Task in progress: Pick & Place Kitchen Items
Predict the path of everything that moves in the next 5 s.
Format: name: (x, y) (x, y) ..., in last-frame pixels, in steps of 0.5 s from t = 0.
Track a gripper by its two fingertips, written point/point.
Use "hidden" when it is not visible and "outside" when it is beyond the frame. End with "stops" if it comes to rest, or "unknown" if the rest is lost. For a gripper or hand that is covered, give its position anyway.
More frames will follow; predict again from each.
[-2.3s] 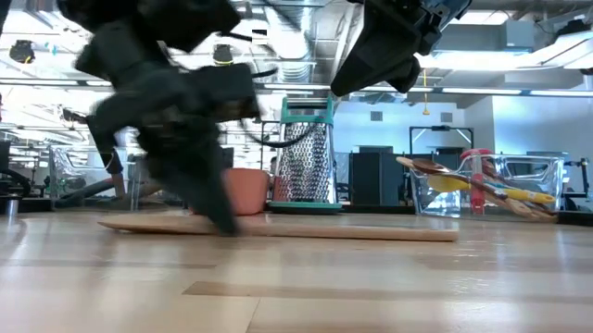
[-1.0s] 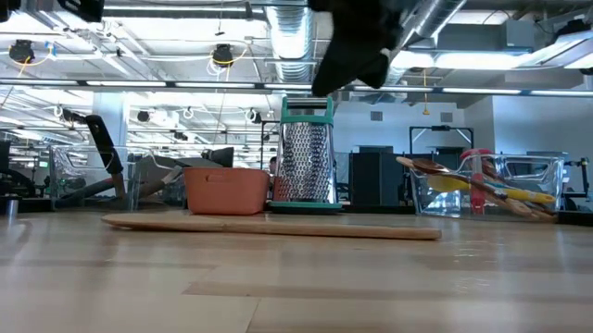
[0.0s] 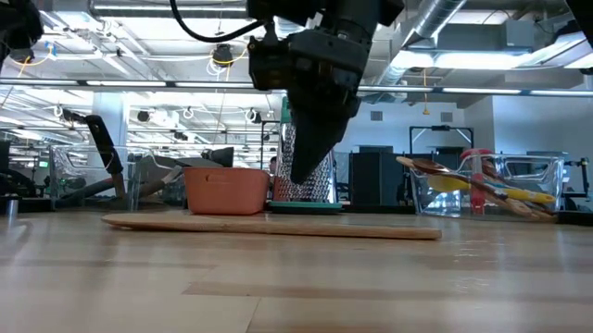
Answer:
long wooden spoon: (269, 228) (272, 227) (275, 227) (271, 226) (276, 226) (277, 226) (281, 171) (288, 81) (334, 10) (403, 13) (447, 59)
robot's right gripper: (298, 179)/(298, 181) (308, 188)/(310, 194) (312, 241)/(314, 239) (311, 237)/(312, 235) (312, 237)/(313, 236) (312, 237)/(313, 236) (287, 184)/(288, 186) (295, 93)/(297, 97) (333, 13)/(335, 17) (405, 20)/(410, 21) (445, 59)/(450, 60)

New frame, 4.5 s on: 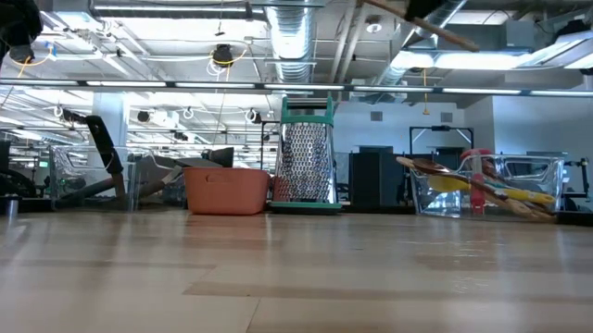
long wooden spoon: (403, 13) (447, 59) (459, 80) (469, 117) (476, 148) (471, 168) (466, 173) stops
robot's right gripper: (405, 20)/(410, 21) (445, 59)/(450, 60) (459, 85)/(465, 85) (466, 125)/(473, 124) (475, 153)/(481, 152) (466, 161)/(485, 159) (428, 95)/(450, 102) (422, 80)/(435, 96) (423, 138)/(425, 139) (414, 164)/(414, 164) (395, 192)/(395, 192)

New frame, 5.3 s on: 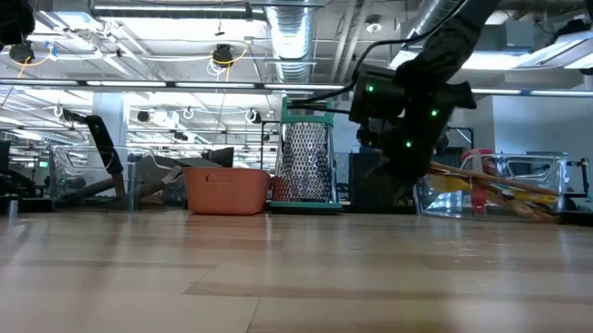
robot's right gripper: (390, 196)/(390, 196) (398, 170)/(398, 170) (419, 171)/(419, 171) (425, 160)/(425, 160) (447, 141)/(447, 141) (459, 144)/(459, 144) (437, 128)/(437, 128) (452, 132)/(452, 132) (431, 119)/(431, 119) (423, 153)/(424, 145) (419, 163)/(424, 145)

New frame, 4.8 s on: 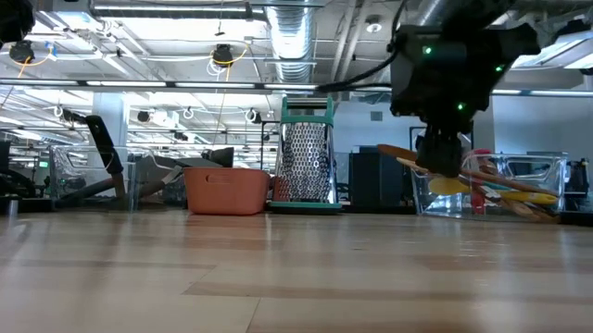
long wooden spoon: (466, 172) (465, 170) (465, 168) (467, 146) (470, 123) (468, 147) (473, 170) (487, 178) (492, 183) stops
robot's right gripper: (418, 162)/(422, 146) (417, 166)/(424, 149) (410, 160)/(411, 158) (402, 112)/(403, 111) (433, 78)/(434, 78) (433, 111)/(434, 111) (438, 132)/(438, 132) (452, 142)/(453, 142) (452, 149)/(455, 149) (449, 124)/(453, 124) (408, 54)/(408, 54)

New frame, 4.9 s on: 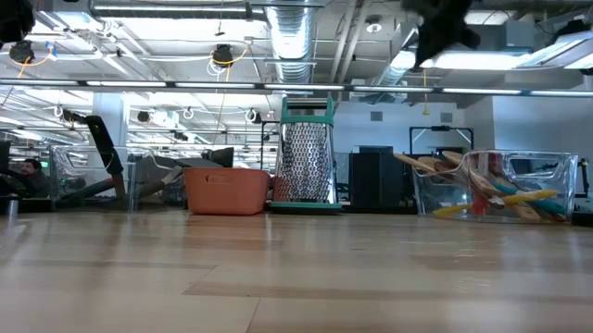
robot's right gripper: (418, 75)/(418, 75) outside outside outside outside outside outside outside outside (486, 6)/(486, 6) (467, 61)/(467, 61)

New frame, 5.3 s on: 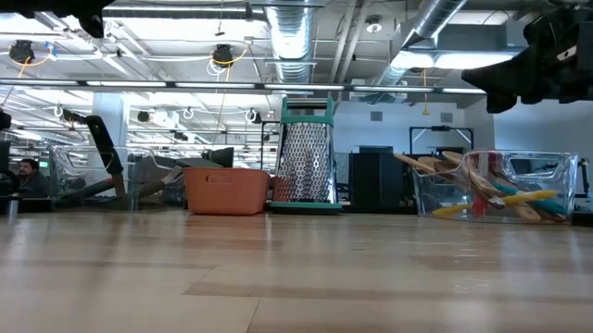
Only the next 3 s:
robot's left gripper: outside (151, 54)/(151, 54) (156, 96)/(156, 96) (158, 110)/(157, 110) stops
robot's right gripper: (463, 75)/(463, 75) (463, 87)/(463, 87) stops

